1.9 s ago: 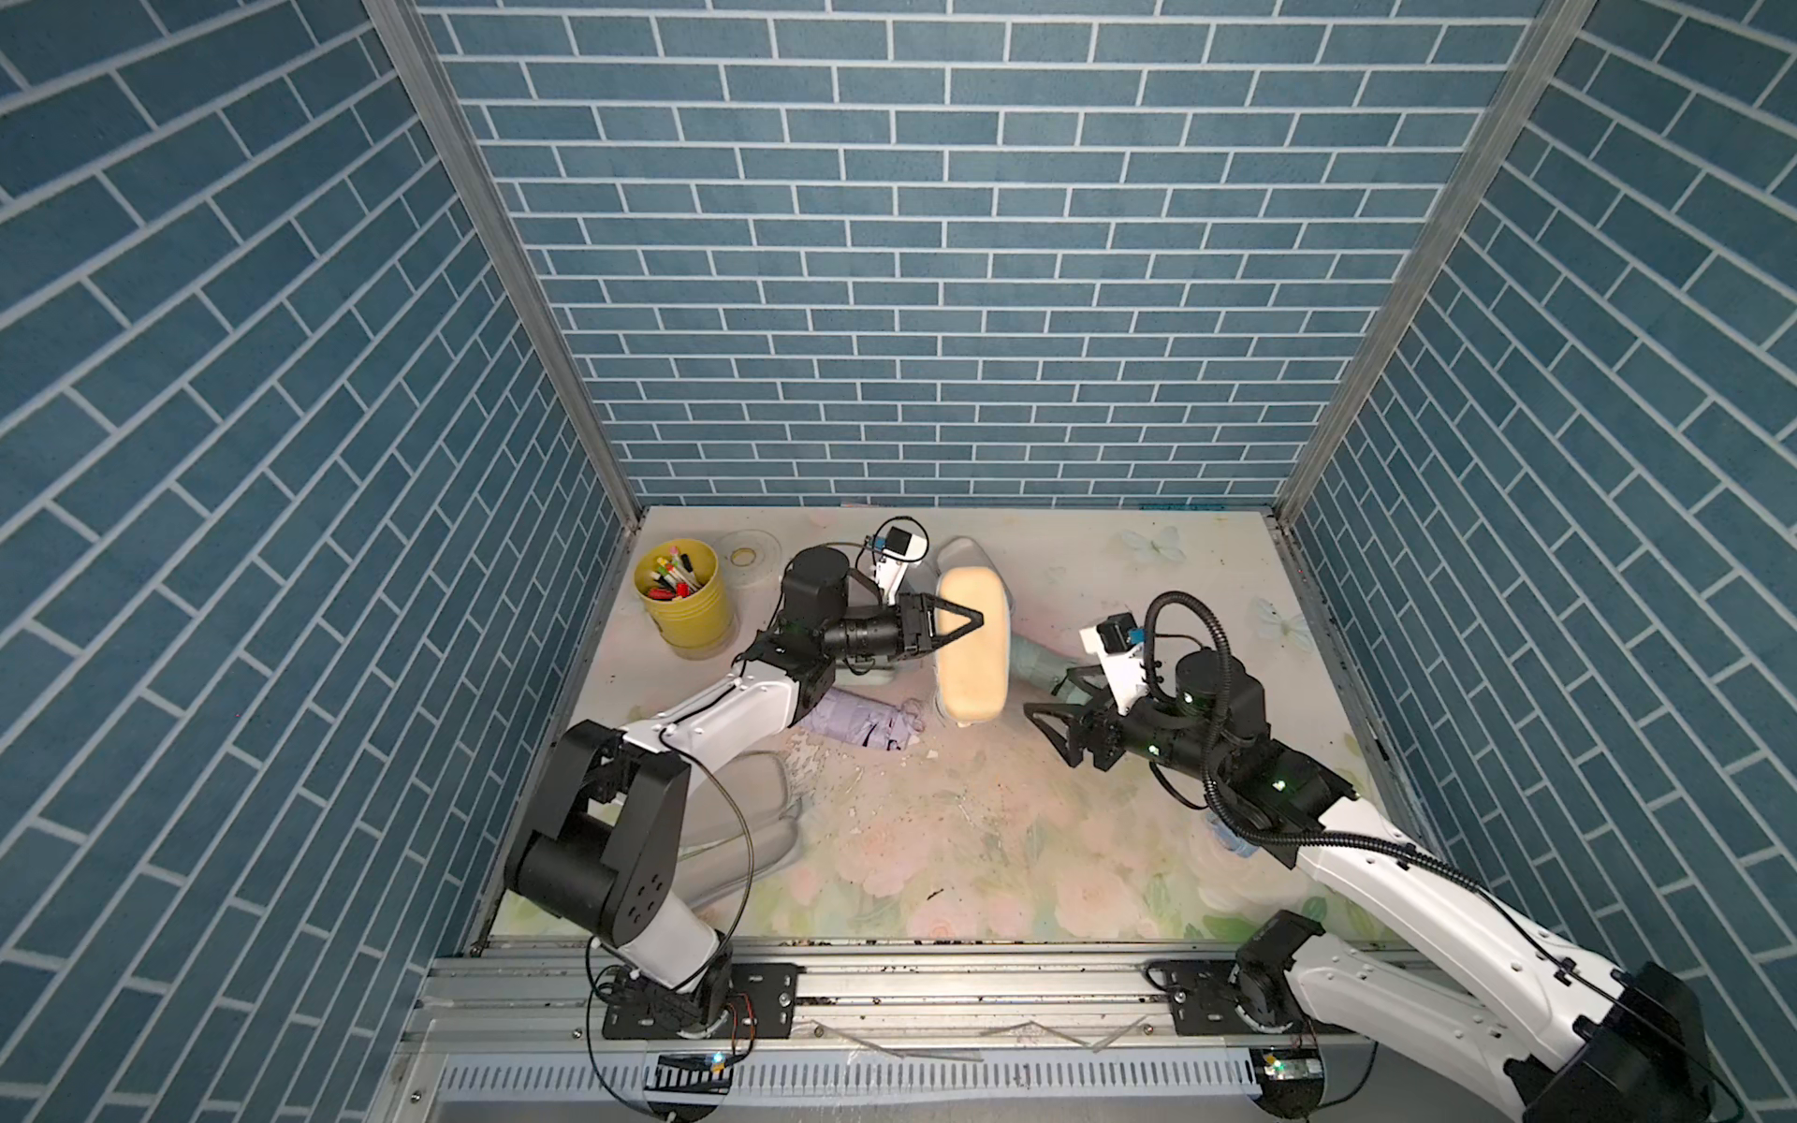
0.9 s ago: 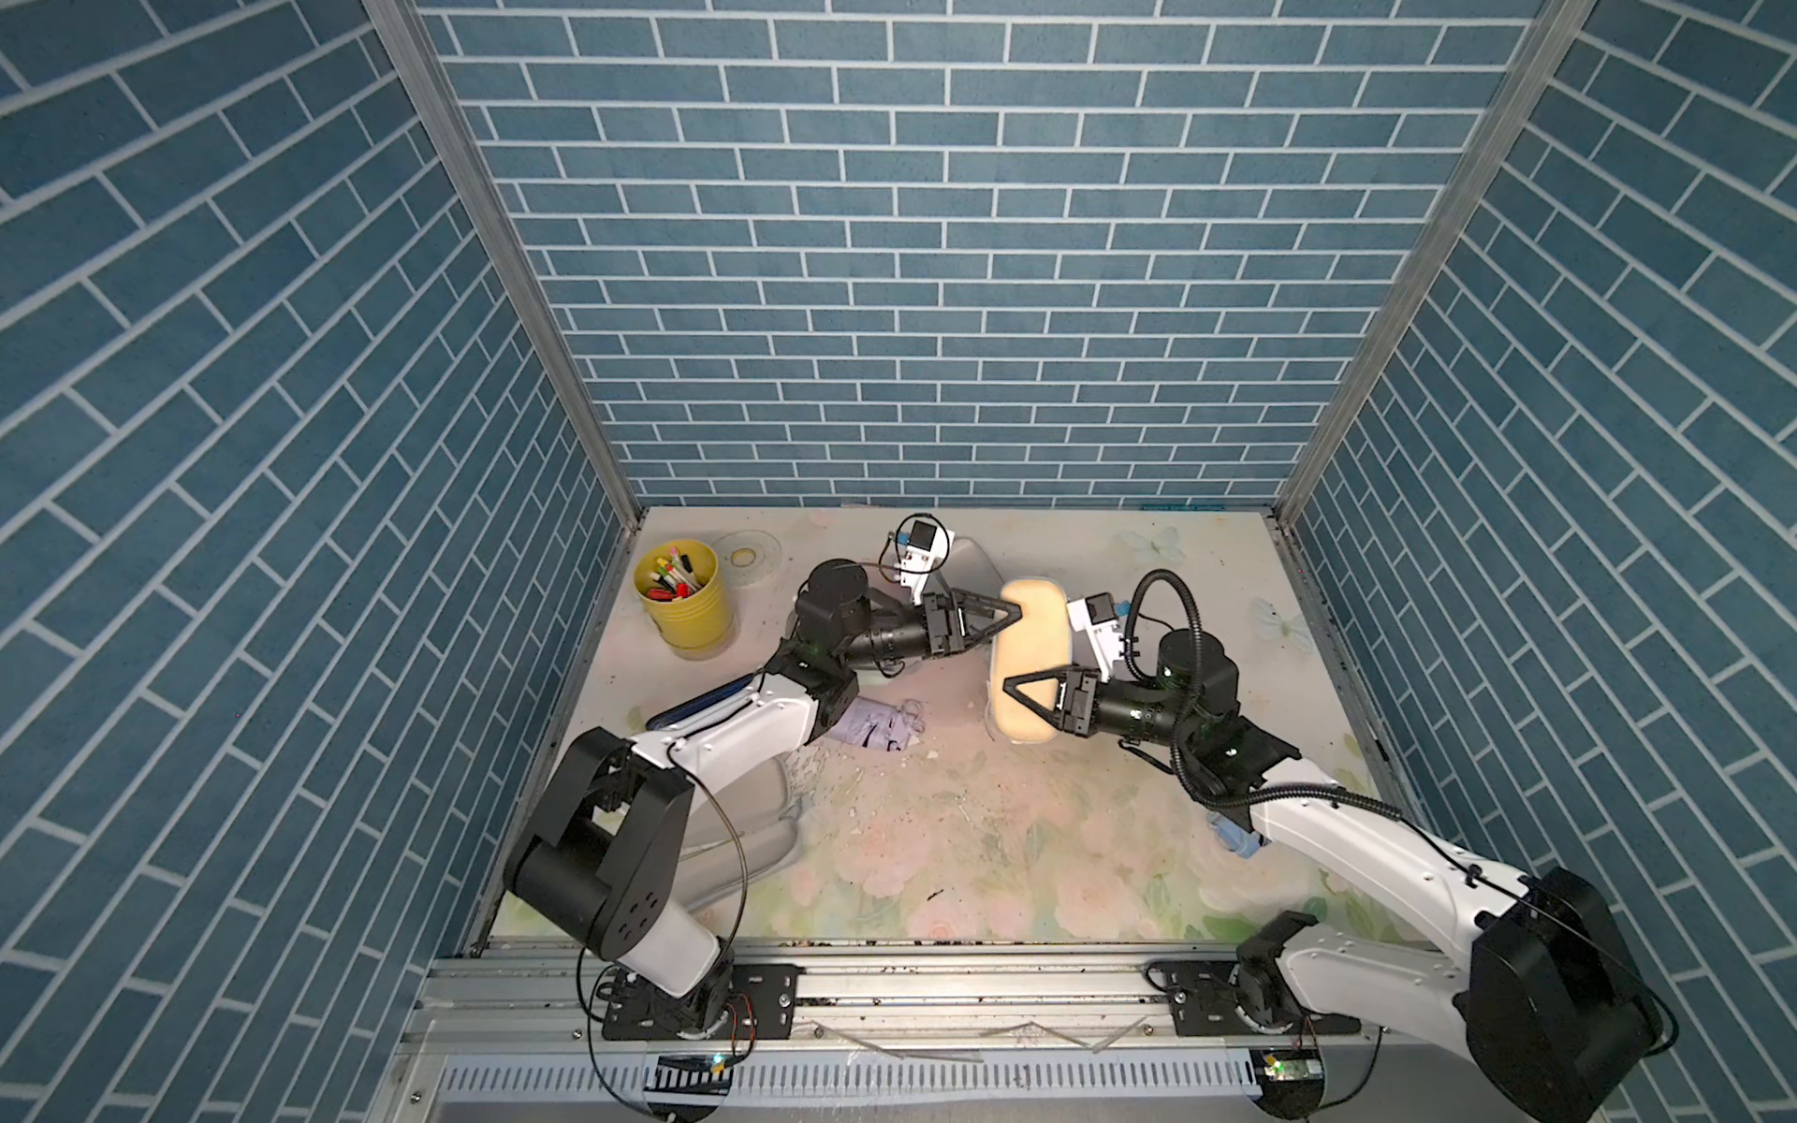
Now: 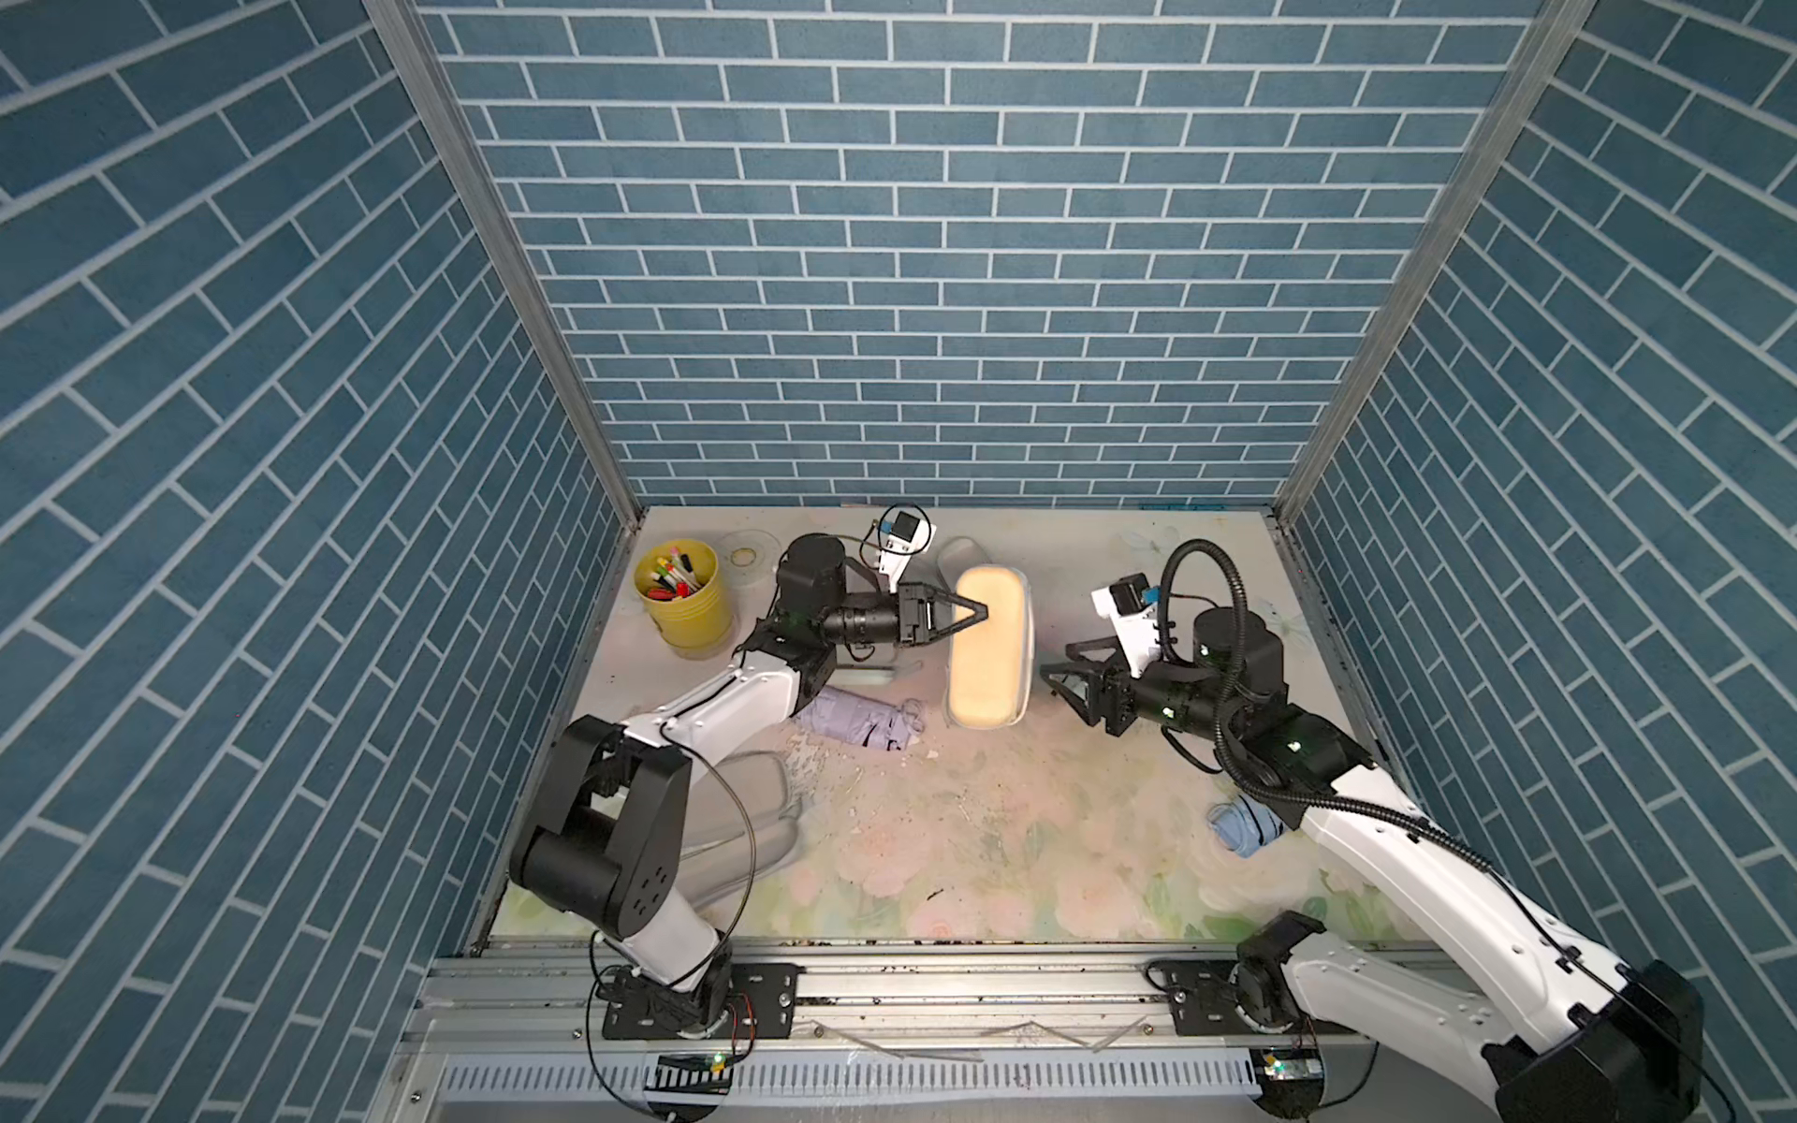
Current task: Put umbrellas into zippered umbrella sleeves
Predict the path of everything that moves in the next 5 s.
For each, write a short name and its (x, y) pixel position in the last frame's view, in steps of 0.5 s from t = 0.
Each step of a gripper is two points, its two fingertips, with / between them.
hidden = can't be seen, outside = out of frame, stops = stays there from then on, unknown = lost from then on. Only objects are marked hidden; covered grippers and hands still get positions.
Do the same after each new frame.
beige zippered umbrella sleeve: (988, 646) (984, 680) (983, 691) (983, 687) (983, 682) (961, 669) (939, 657) (928, 654) (932, 654) (954, 681) (1062, 750)
robot's left gripper: (984, 615)/(987, 614) (986, 653)/(991, 655) (990, 661)/(995, 663) (992, 666)/(999, 667) (981, 647)/(987, 646) (946, 638)/(953, 633) (930, 630)/(938, 625) (914, 632)/(922, 625) (921, 635)/(928, 628) (905, 651)/(912, 644) (1076, 735)/(1085, 732)
robot's right gripper: (1043, 668)/(1067, 650) (1032, 670)/(1048, 647) (1028, 662)/(1042, 640) (1034, 659)/(1035, 658) (1016, 733)/(1016, 733) (983, 754)/(983, 753) (939, 742)/(939, 741) (923, 730)/(923, 730) (915, 722)/(915, 721) (959, 691)/(995, 683) (1141, 633)/(1175, 643)

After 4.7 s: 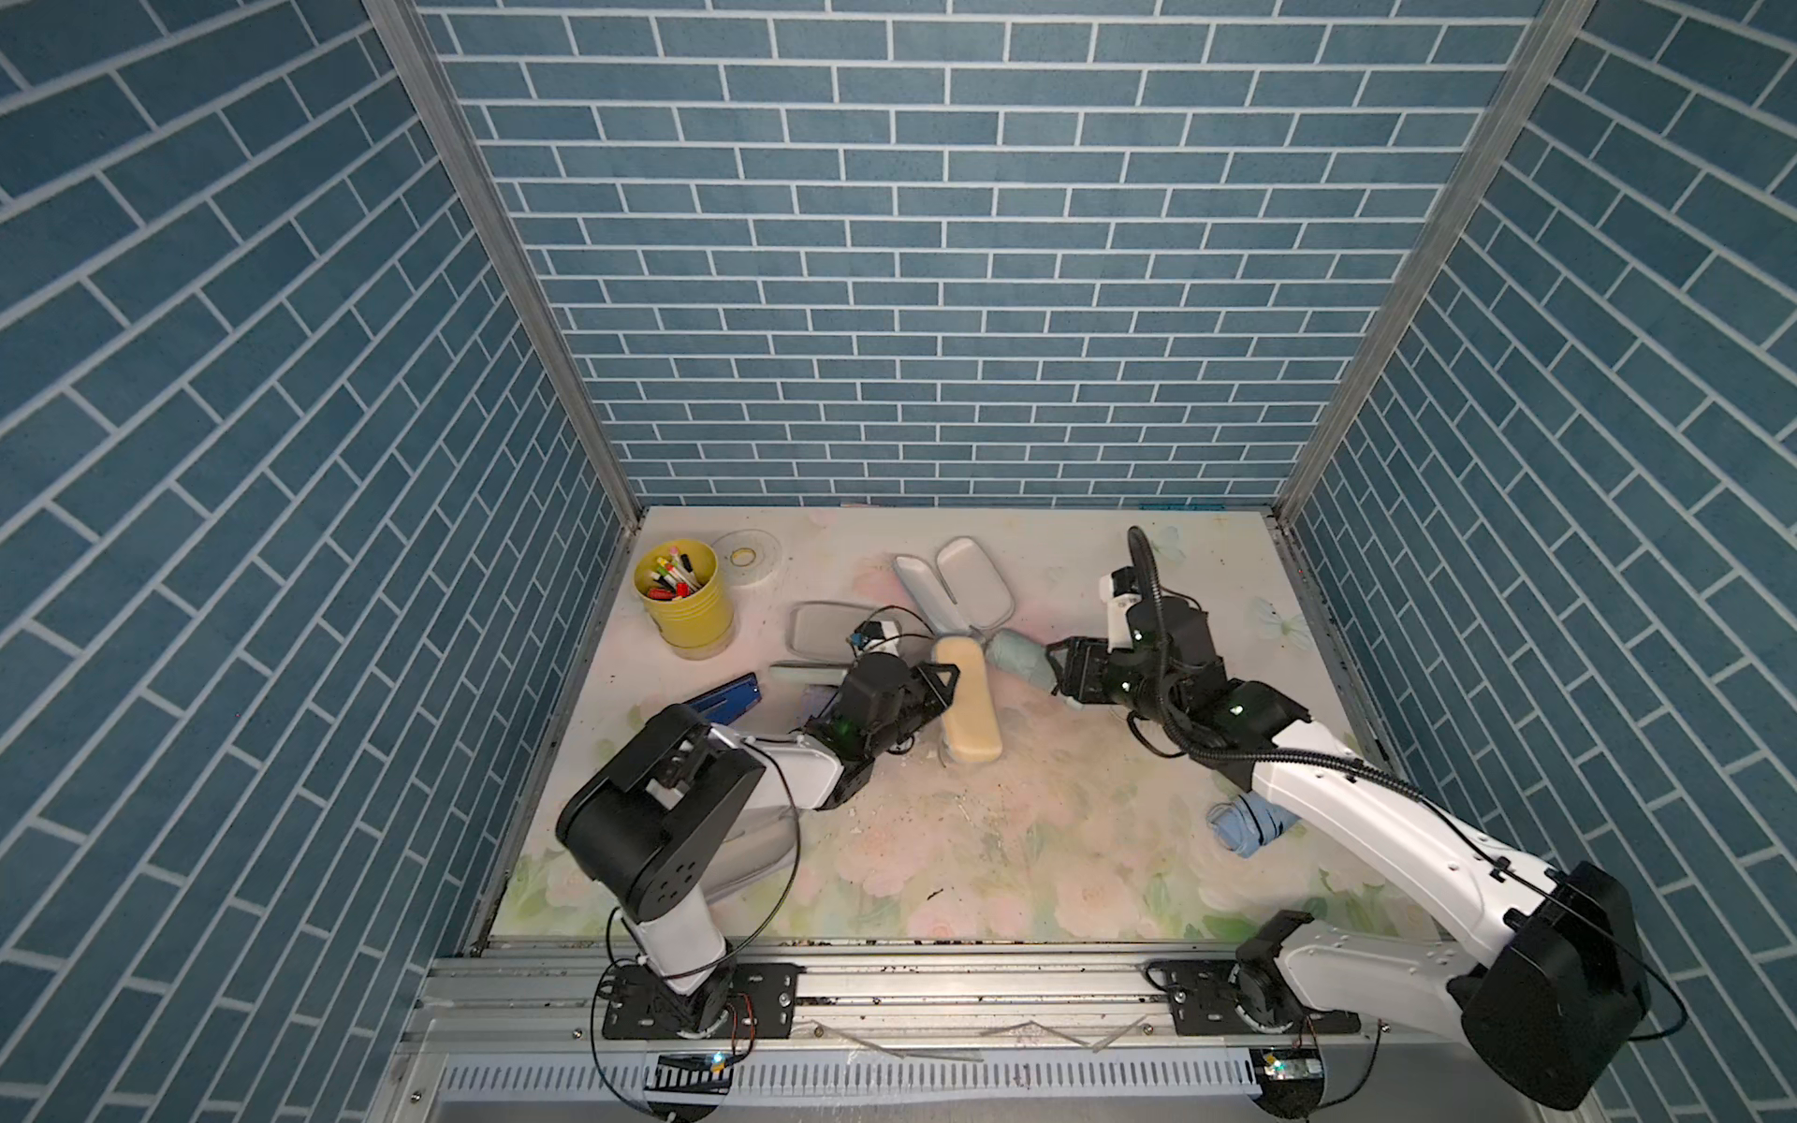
beige zippered umbrella sleeve: (966, 699) (1126, 783) (1119, 786) (1118, 786) (1118, 786) (1118, 786) (1118, 786) (1118, 786) (1118, 792) (1192, 710) (1219, 679)
mint green zippered sleeve with grey lining: (840, 643) (840, 643) (840, 643) (840, 643) (852, 637) (874, 626) (985, 730) (980, 761) stops
robot's left gripper: (951, 677)/(958, 671) (1107, 753)/(1130, 746) (993, 694)/(1059, 694) (754, 694)/(810, 675) (723, 709)/(774, 684) (724, 708)/(765, 685) (831, 711)/(888, 691) (868, 750)/(928, 737) (871, 767)/(931, 757) (881, 778)/(934, 768) (897, 777)/(938, 768)
robot's right gripper: (1048, 651)/(1086, 653) (1180, 661)/(1228, 680) (1150, 713)/(1202, 728) (918, 684)/(961, 657) (856, 683)/(880, 654) (864, 670)/(864, 669) (958, 749)/(959, 749) (1044, 766)/(1110, 764) (1088, 816)/(1155, 818) (1167, 746)/(1215, 760) (1166, 679)/(1235, 675)

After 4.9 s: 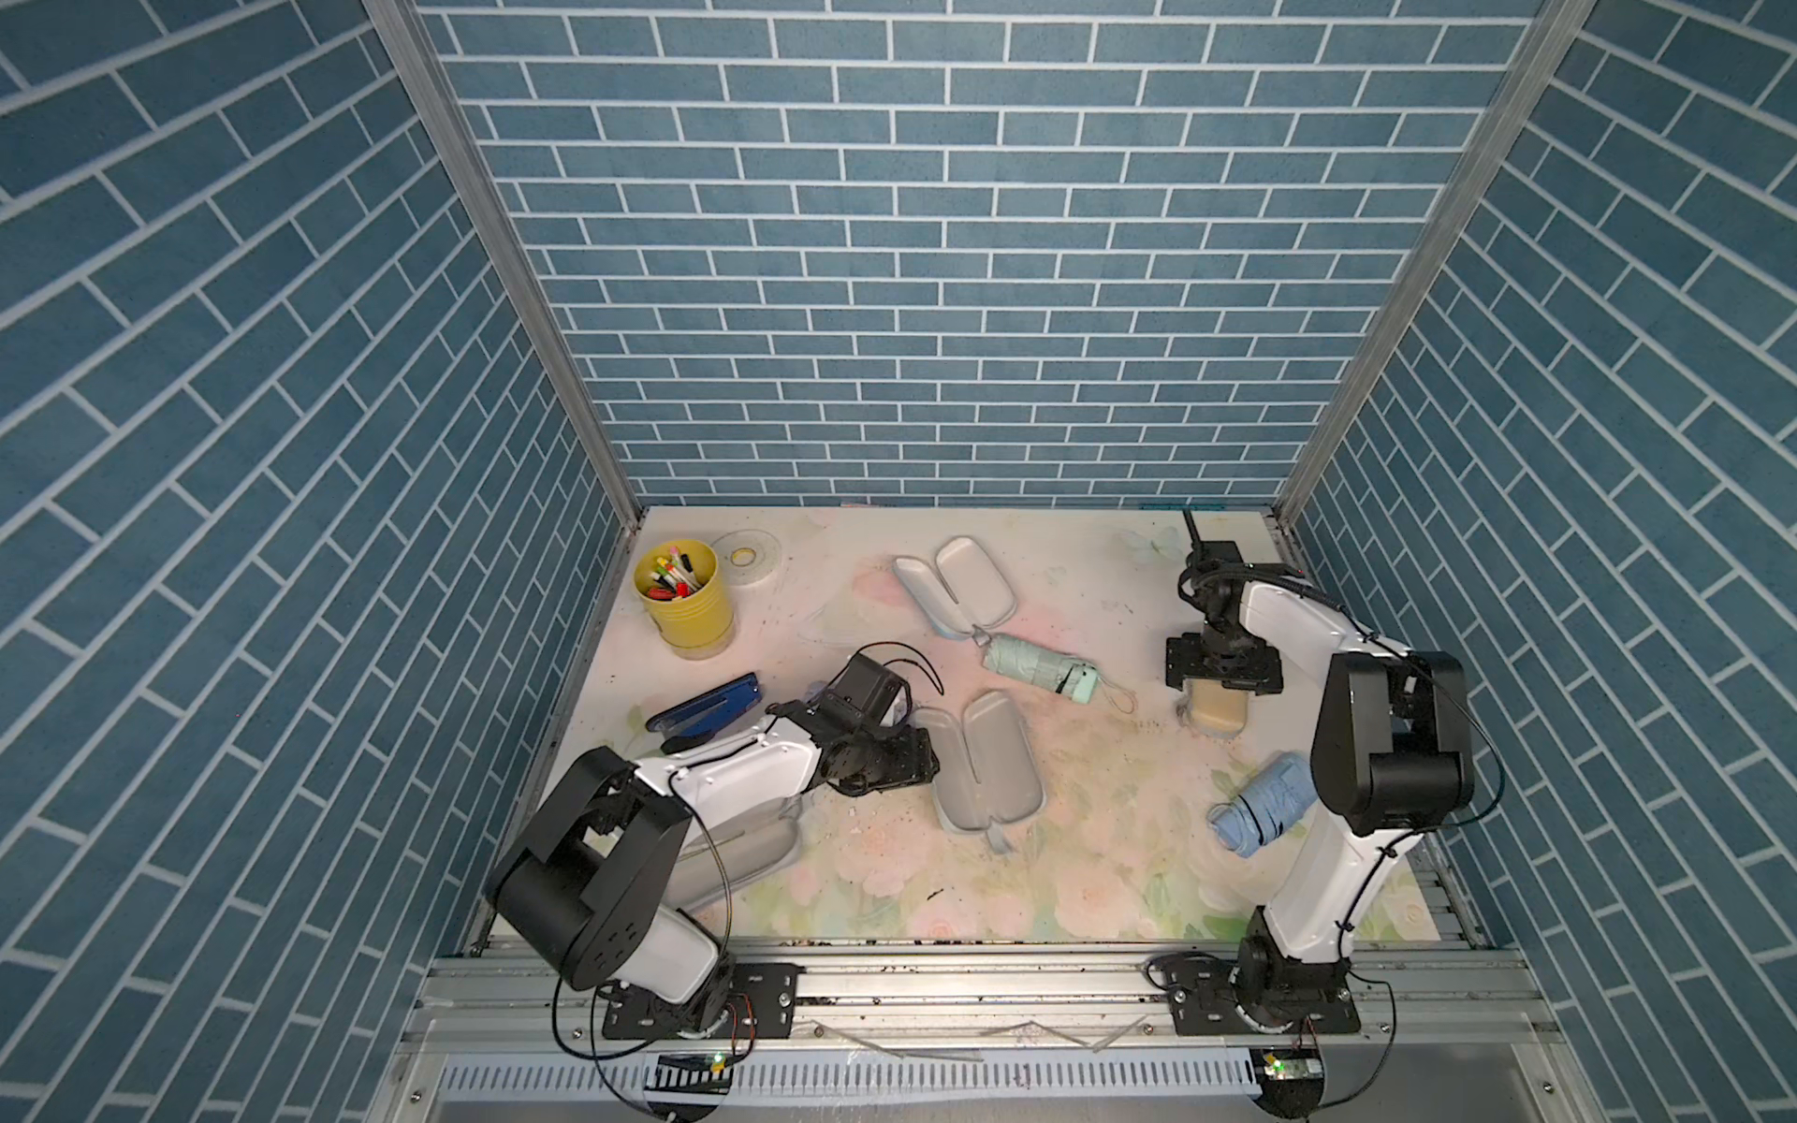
mint green folded umbrella: (1039, 665) (1039, 665) (1045, 665) (1058, 619) (1002, 630) (1011, 731) (1018, 760) stops
robot's left gripper: (894, 777)/(939, 769) (916, 770)/(940, 763) (919, 769)/(939, 763) (925, 769)/(933, 767) (926, 772)/(933, 769) (925, 766)/(929, 763) (926, 758)/(930, 756) (930, 758)/(936, 755) stops
robot's right gripper: (1182, 687)/(1251, 691) (1045, 673)/(1096, 640) (1016, 680)/(1053, 648) (1041, 640)/(1055, 633) (980, 617)/(999, 615) (993, 720)/(1013, 714) (1001, 733)/(1021, 728) (991, 734)/(1034, 726) (1009, 749)/(1022, 749) (999, 743)/(1043, 736) (1008, 773)/(1034, 764)

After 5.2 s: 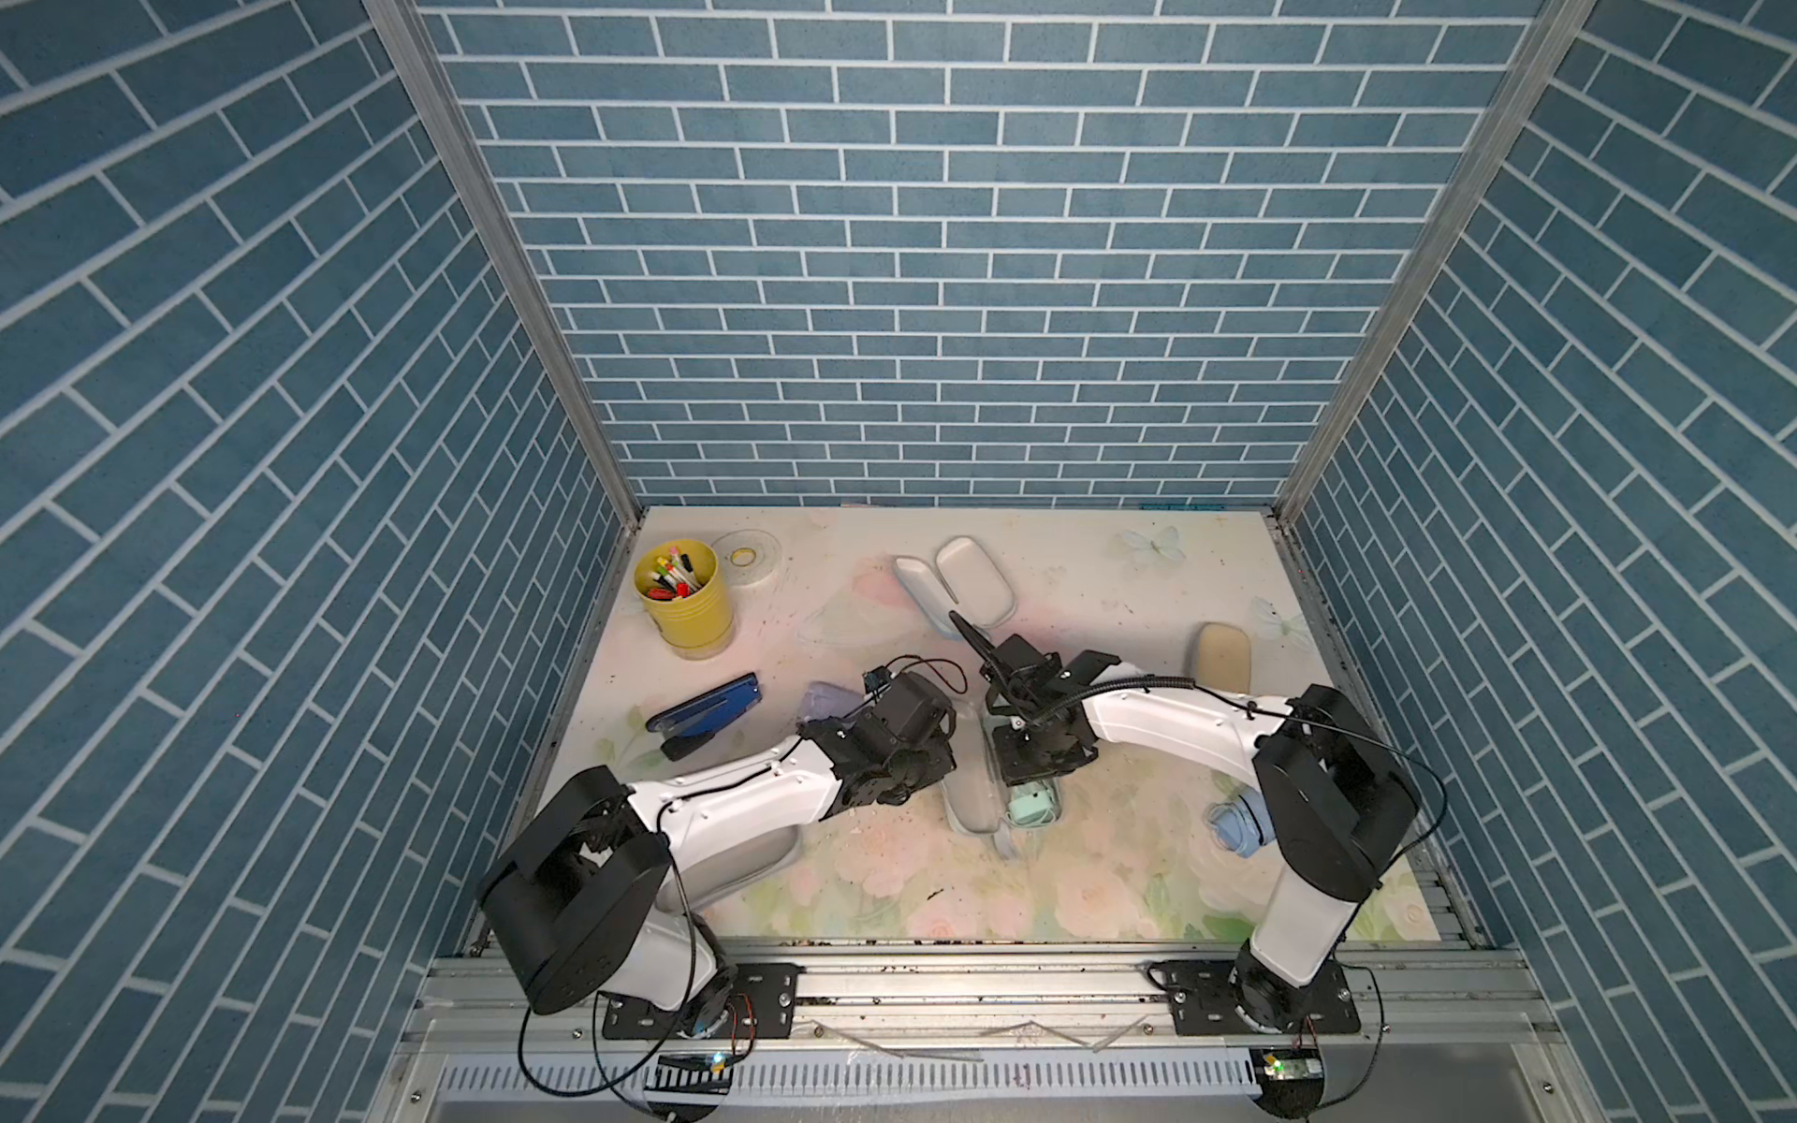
mint green zippered sleeve with grey lining: (994, 766) (998, 766) (999, 774) (998, 787) (1003, 796) (1020, 800) (1012, 796) (1014, 791) stops
robot's left gripper: (938, 761)/(942, 759) (937, 761)/(942, 759) (944, 762)/(949, 760) (937, 770)/(941, 769) (934, 772)/(960, 760) (1006, 764)/(1058, 746) (1003, 783)/(1049, 774) (899, 782)/(927, 775) (985, 800)/(1015, 798) stops
robot's right gripper: (1005, 778)/(1032, 773) (996, 780)/(1040, 782) (993, 693)/(1035, 689) (1030, 732)/(1046, 731) (1030, 718)/(1065, 716) (1075, 764)/(1112, 778) (1065, 752)/(1103, 774) (1051, 744)/(1089, 770) (1034, 753)/(1075, 782) (1024, 788)/(1059, 803) (1022, 785)/(1031, 790)

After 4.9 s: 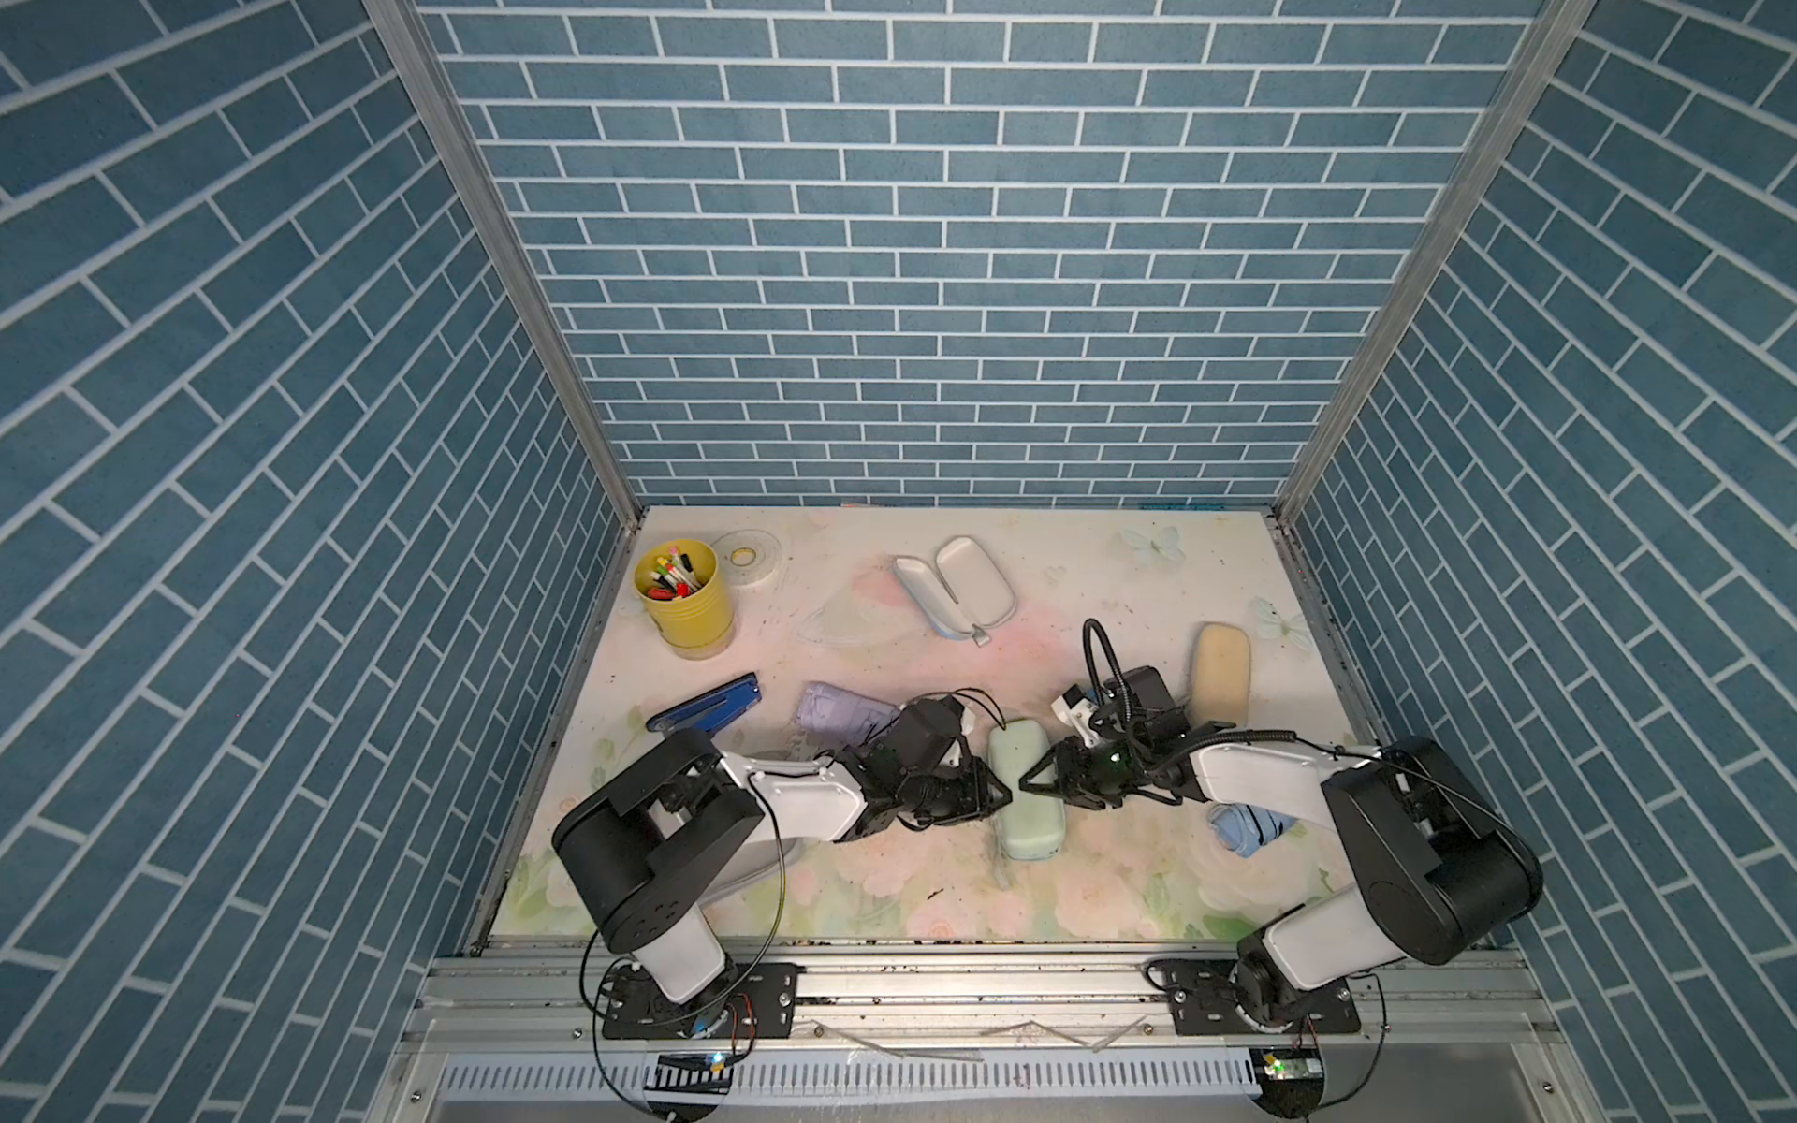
mint green zippered sleeve with grey lining: (1025, 786) (1022, 778) (1016, 713) (1016, 682) (1016, 677) (1014, 668) (1010, 692) (1007, 712) (1001, 719) stops
robot's left gripper: (994, 804)/(1010, 800) (941, 772)/(982, 752) (971, 762)/(1011, 746) (994, 736)/(1017, 722) (996, 719)/(1017, 705) (996, 703)/(1010, 694) (970, 693)/(995, 714) (956, 723)/(968, 755) (952, 730)/(961, 763) stops
robot's right gripper: (1022, 787)/(1037, 794) (1020, 776)/(1030, 780) (1017, 712)/(1026, 718) (1018, 682)/(1026, 691) (1017, 674)/(1022, 685) (1017, 663)/(1023, 682) (1067, 636)/(1088, 641) (1015, 702)/(1037, 701) (980, 724)/(999, 723) (974, 731)/(989, 729) (982, 744)/(999, 739)

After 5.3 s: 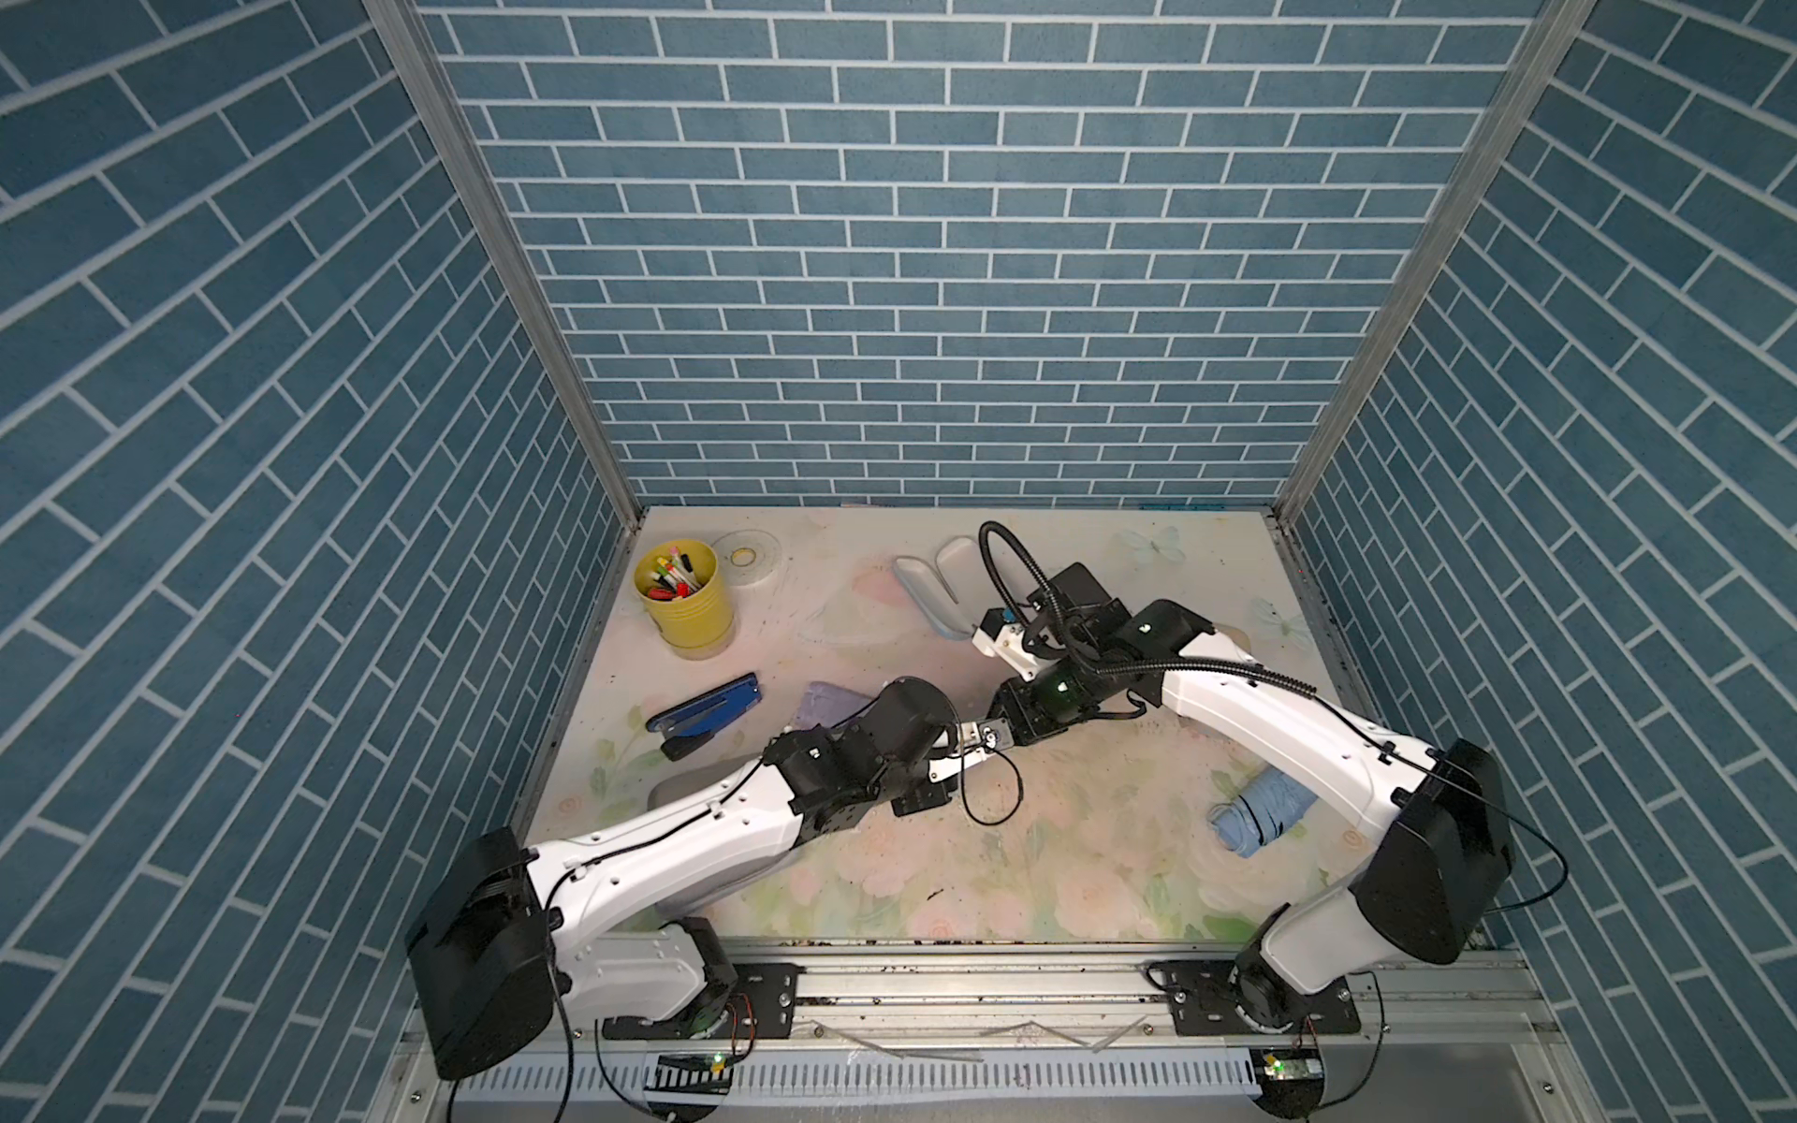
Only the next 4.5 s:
mint green zippered sleeve with grey lining: (997, 724) (985, 722) (974, 727) (974, 727) (974, 727) (973, 727) (970, 727) (969, 727) (969, 727) (951, 673)
robot's left gripper: (947, 734)/(956, 767) (937, 737)/(948, 769) (932, 732)/(939, 765) (938, 731)/(943, 765) (940, 731)/(946, 765) (940, 738)/(947, 771) (934, 739)/(941, 772) (925, 735)/(933, 767) (926, 723)/(938, 755) (918, 698)/(937, 719)
robot's right gripper: (982, 739)/(994, 735) (983, 733)/(983, 733) (1016, 737)/(1016, 737) (997, 747)/(1010, 740) (988, 738)/(1001, 732) (983, 745)/(991, 741) (980, 749)/(982, 748) (1002, 741)/(1002, 740) (1028, 727)/(1028, 727) (1024, 712)/(1032, 710)

